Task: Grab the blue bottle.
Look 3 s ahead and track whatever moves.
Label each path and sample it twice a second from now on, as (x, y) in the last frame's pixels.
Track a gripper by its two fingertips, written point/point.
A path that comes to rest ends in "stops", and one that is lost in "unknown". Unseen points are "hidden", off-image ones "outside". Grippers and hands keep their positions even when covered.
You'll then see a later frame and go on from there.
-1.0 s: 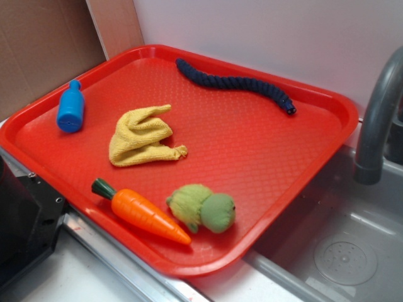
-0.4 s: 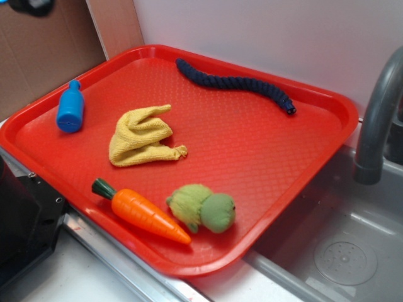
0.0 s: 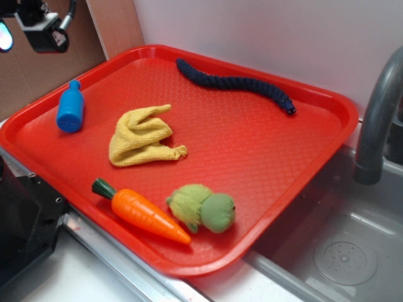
blue plastic bottle: (71, 108) (71, 108) (68, 108) (62, 104) (50, 79) (38, 54) (26, 28)
robot's right gripper: (10, 48)/(55, 48) (13, 48)/(58, 48) (32, 89)/(76, 82) (60, 111)/(93, 108) (50, 94)/(82, 97) (23, 37)/(51, 44) (33, 30)/(56, 40)

